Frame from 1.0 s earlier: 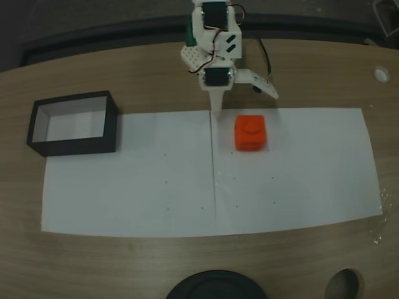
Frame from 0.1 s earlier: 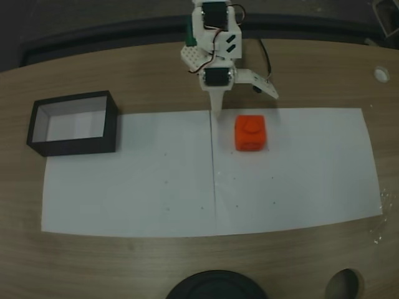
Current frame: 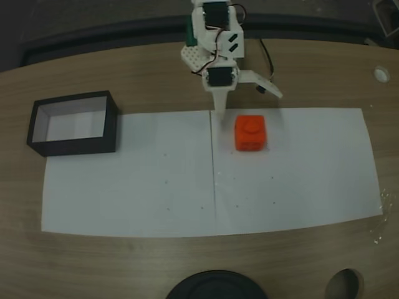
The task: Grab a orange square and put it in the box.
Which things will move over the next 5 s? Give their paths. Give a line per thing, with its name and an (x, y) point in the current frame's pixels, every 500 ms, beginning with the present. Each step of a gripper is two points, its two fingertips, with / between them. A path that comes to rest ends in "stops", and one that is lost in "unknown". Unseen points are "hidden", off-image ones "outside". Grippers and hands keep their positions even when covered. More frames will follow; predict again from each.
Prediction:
orange block: (250, 133) (250, 133) (250, 133) (250, 133) (250, 133) (250, 132) (249, 127) (229, 121) (108, 107) (68, 110) (79, 123)
gripper: (222, 130)/(222, 130) (230, 105)/(230, 116) (266, 104)/(241, 88) (269, 130)/(246, 96) (255, 141)/(240, 105) (250, 138)/(236, 102) (251, 138)/(242, 117) (249, 146)/(243, 128) (66, 118)/(81, 105) (46, 113)/(61, 101) (54, 118)/(84, 94)

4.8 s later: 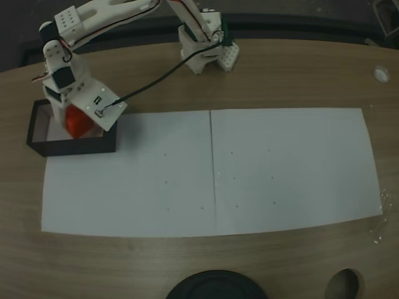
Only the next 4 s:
gripper: (55, 119)/(74, 103) (46, 100)/(61, 94) (229, 3)/(229, 5) outside outside (224, 49)/(224, 50) (222, 127)/(222, 127) (220, 129)/(220, 129) (219, 129)/(219, 129)

